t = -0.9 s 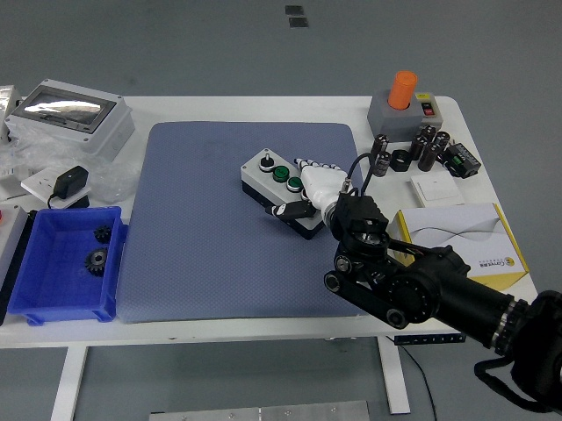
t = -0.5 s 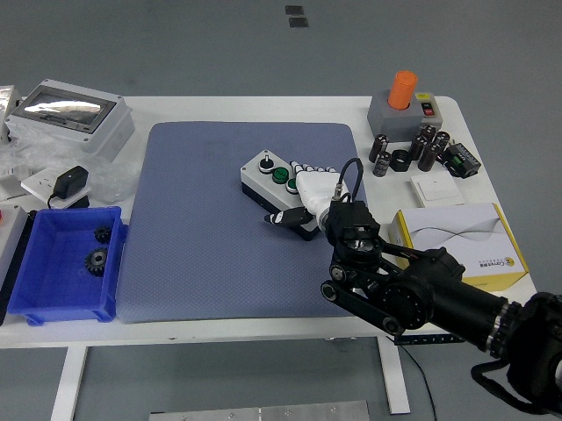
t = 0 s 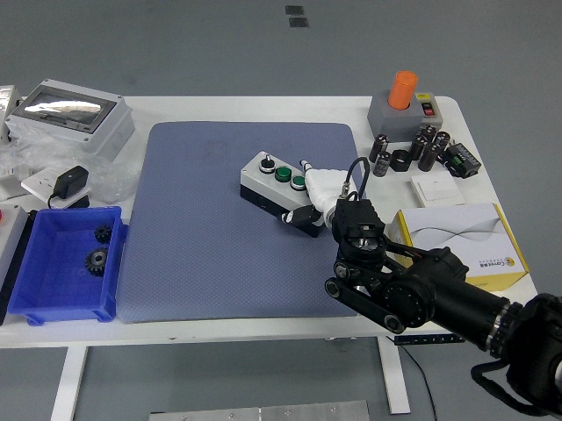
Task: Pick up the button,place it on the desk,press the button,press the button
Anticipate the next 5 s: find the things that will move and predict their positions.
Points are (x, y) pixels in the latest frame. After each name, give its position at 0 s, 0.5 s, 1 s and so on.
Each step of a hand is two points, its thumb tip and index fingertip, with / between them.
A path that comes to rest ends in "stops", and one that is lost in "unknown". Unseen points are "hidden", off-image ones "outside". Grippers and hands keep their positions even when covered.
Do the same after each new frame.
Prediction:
grey push-button control box: (284, 194) (281, 191) (273, 180) (241, 175) (226, 210) (232, 234) (236, 237) stops
white five-fingered robot hand: (283, 218)/(302, 163) (279, 213)/(302, 162) (272, 202)/(293, 153) (248, 201)/(256, 144) (237, 236)/(235, 177) (242, 258)/(239, 202) (245, 261)/(243, 207) (251, 256)/(246, 198) (270, 235)/(260, 170) (287, 221)/(275, 159) (282, 225)/(268, 193)

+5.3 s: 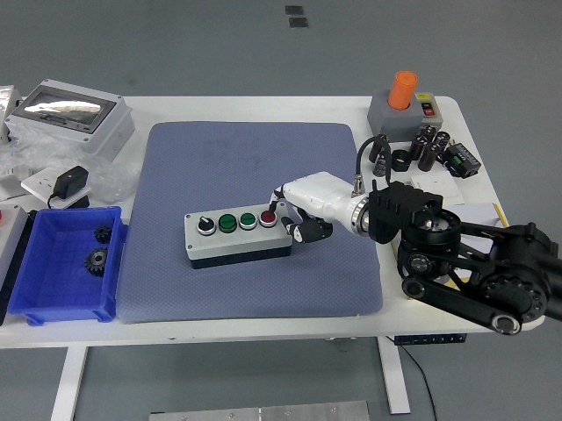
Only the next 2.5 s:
white five-fingered robot hand: (284, 220)/(271, 211) (281, 221)/(266, 212) (288, 191)/(276, 177) (323, 162)/(321, 137) (366, 182)/(372, 158) (393, 168)/(391, 149)

